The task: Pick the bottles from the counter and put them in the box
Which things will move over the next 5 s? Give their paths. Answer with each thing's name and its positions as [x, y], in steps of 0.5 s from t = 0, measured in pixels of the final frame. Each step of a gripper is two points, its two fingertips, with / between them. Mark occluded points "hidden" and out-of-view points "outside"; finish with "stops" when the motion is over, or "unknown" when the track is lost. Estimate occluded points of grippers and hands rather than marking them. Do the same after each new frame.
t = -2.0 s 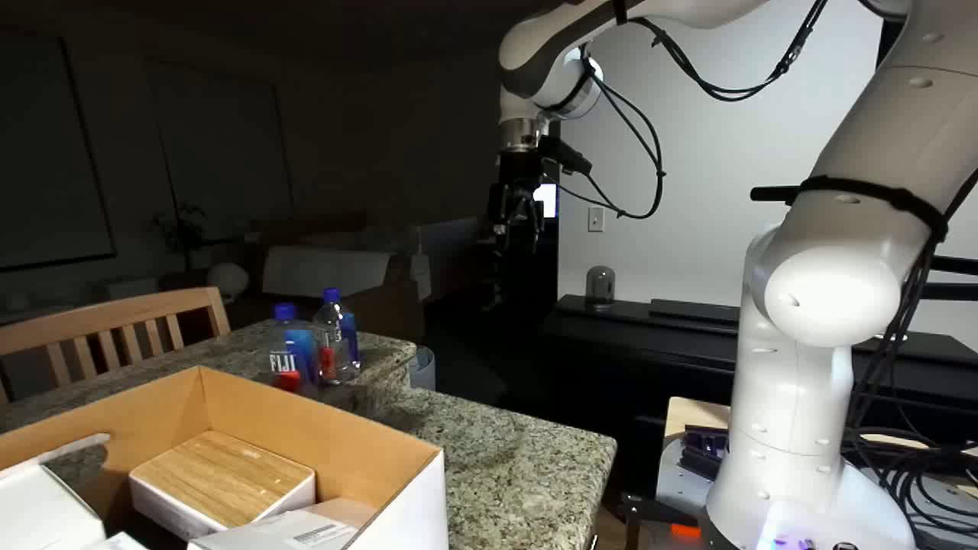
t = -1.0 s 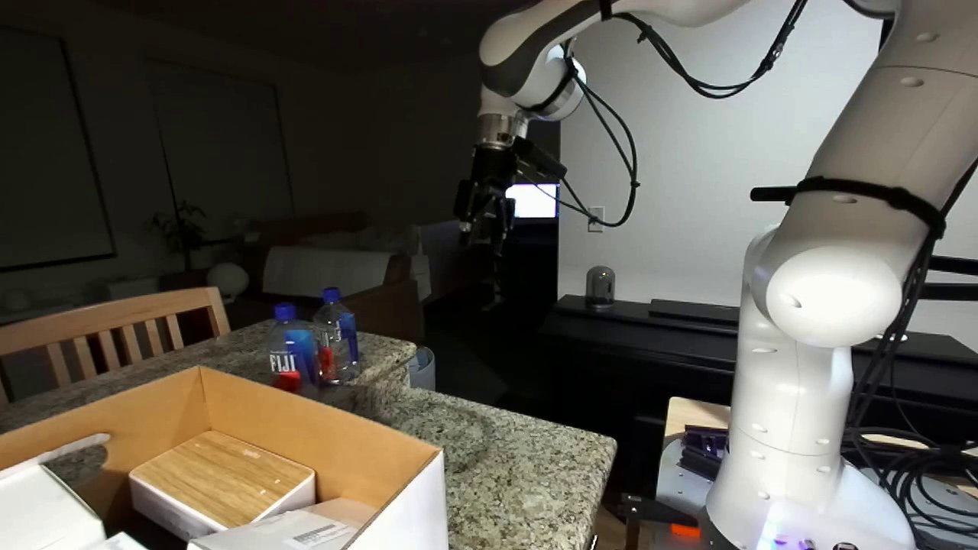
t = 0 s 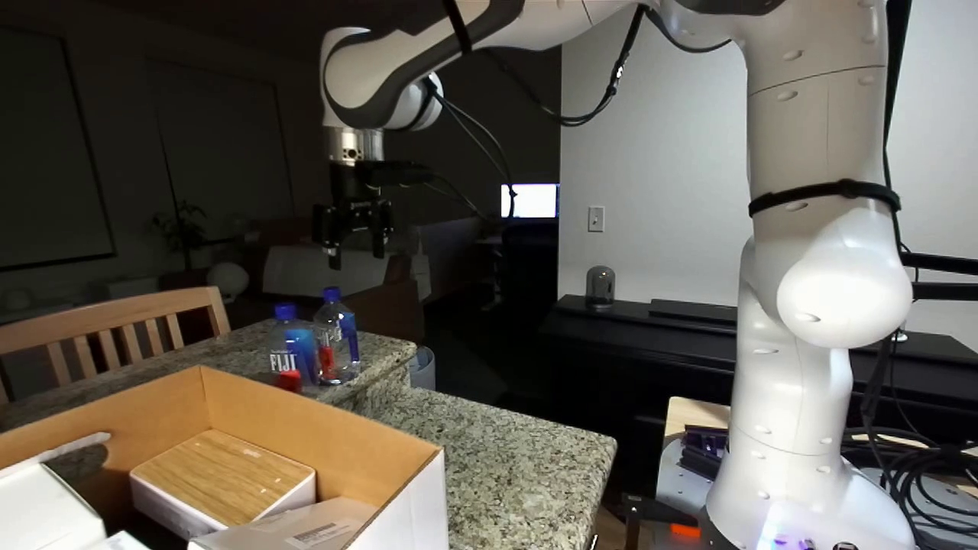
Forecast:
Fiji water bottle with blue cap: [336, 339] [336, 339] [336, 339] [335, 340] [333, 341] [333, 341] [333, 341] [333, 341] [333, 341] [336, 343] [322, 313]
black two-finger gripper: [335, 269]/[379, 258] [322, 262]/[369, 255] [311, 280]/[358, 274] [311, 294]/[345, 289] [316, 296]/[334, 293] [314, 293]/[330, 290] [307, 293]/[341, 287] [307, 301]/[351, 292] [316, 300]/[344, 294] [321, 299]/[342, 295] [308, 271]/[331, 267]

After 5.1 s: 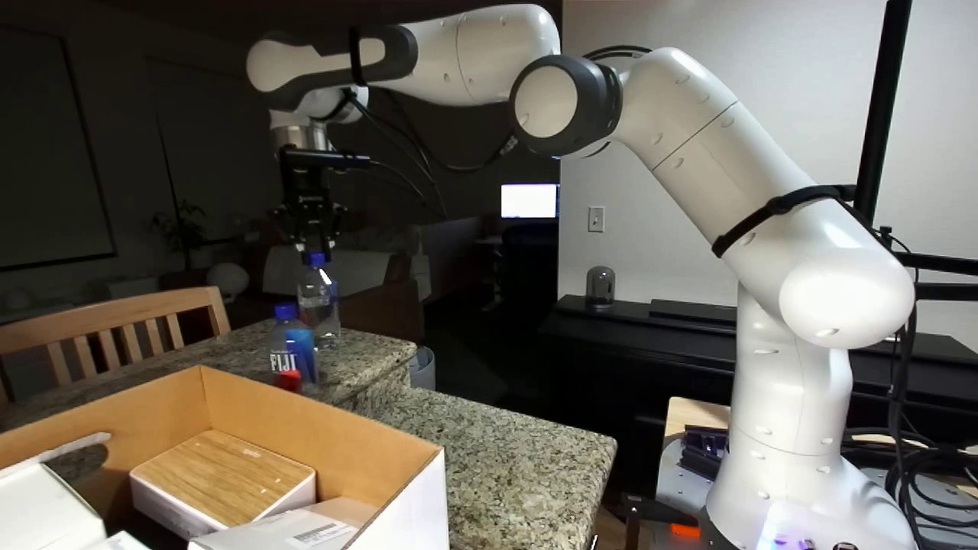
Fiji water bottle with blue cap: [318, 302] [279, 237] [243, 210] [212, 238] [193, 278] [192, 331] [203, 385] [206, 408] [203, 407] [183, 402] [169, 387]
black two-finger gripper: [304, 261]/[327, 258] [266, 185]/[291, 183] [218, 144]/[251, 144] [180, 161]/[219, 160] [163, 196]/[200, 193] [163, 247]/[197, 241] [170, 304]/[203, 292] [169, 333]/[204, 318] [156, 339]/[191, 323] [137, 334]/[172, 322] [130, 317]/[166, 308]

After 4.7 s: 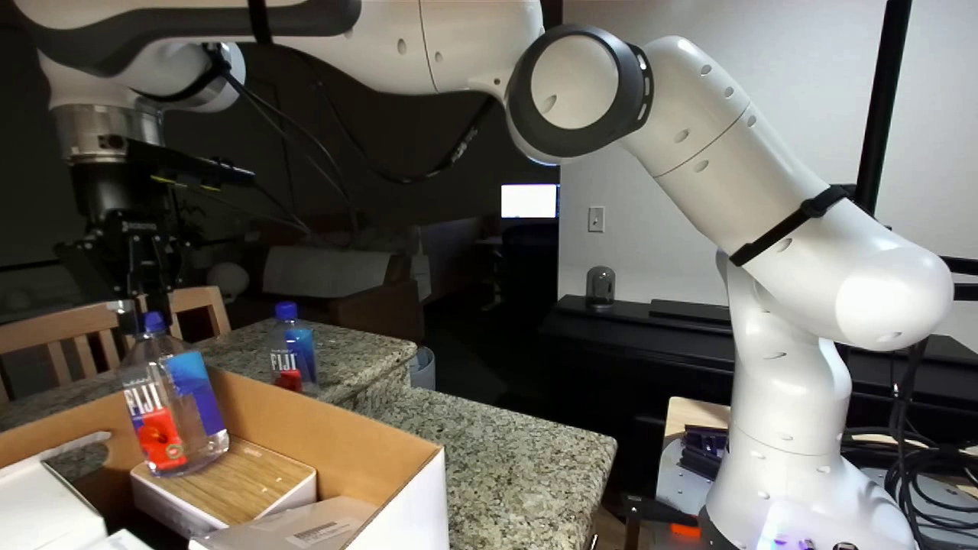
Fiji water bottle with blue cap: [173, 400] [168, 380] [167, 382] [175, 391] [176, 405] stops
black two-finger gripper: [131, 332]/[167, 321] [129, 310]/[165, 302] [131, 312]/[166, 303] [140, 319]/[176, 309] [130, 319]/[182, 309] [127, 269]/[200, 263] [191, 261]/[258, 253] [225, 282]/[287, 270] [246, 312]/[305, 297] [265, 317]/[311, 303] [276, 318]/[305, 307]

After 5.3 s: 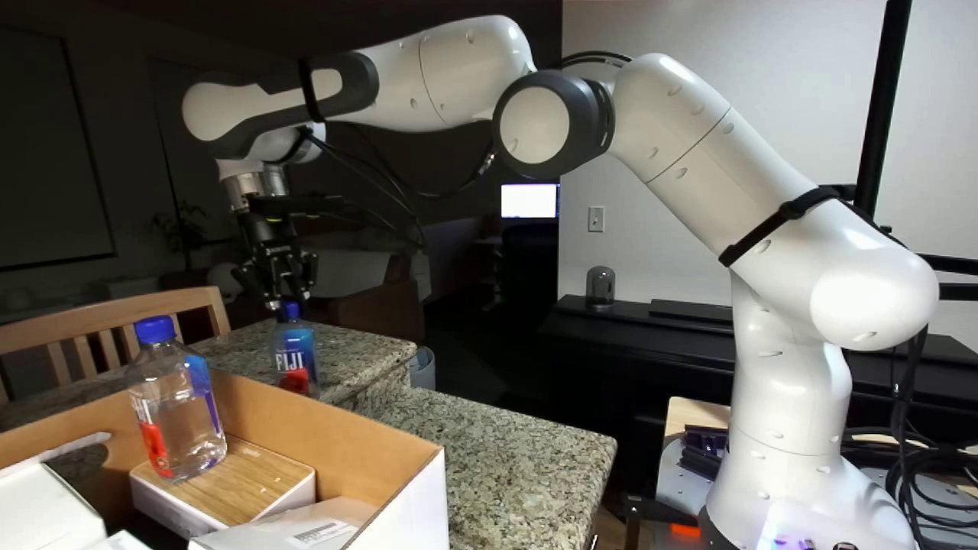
Fiji water bottle with blue cap: [295, 357] [280, 321] [253, 240] [242, 195] [236, 204] [242, 263] [247, 322] [246, 375] [256, 417] [250, 429] [244, 440]
black two-finger gripper: [278, 318]/[301, 309] [265, 278]/[291, 271] [238, 187]/[268, 184] [217, 126]/[254, 124] [206, 124]/[248, 120] [209, 182]/[251, 174] [213, 240]/[254, 227] [216, 293]/[256, 280] [224, 333]/[264, 314] [209, 336]/[262, 312] [194, 339]/[260, 309]

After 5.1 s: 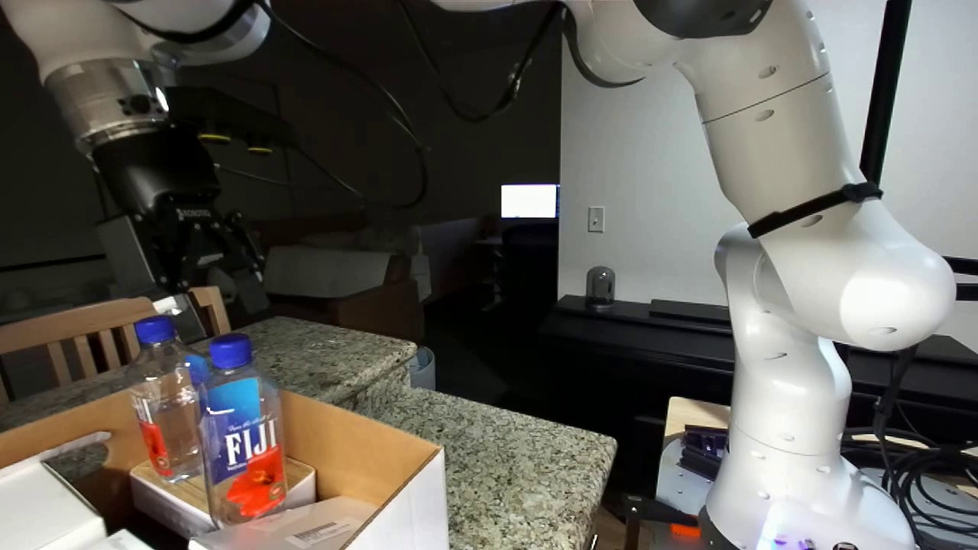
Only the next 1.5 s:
Fiji water bottle with blue cap: [243, 443] [202, 463] [161, 483] [156, 486]
black two-finger gripper: [190, 339]/[260, 309] [210, 275]/[277, 259] [231, 210]/[294, 210] [298, 224]/[352, 223]

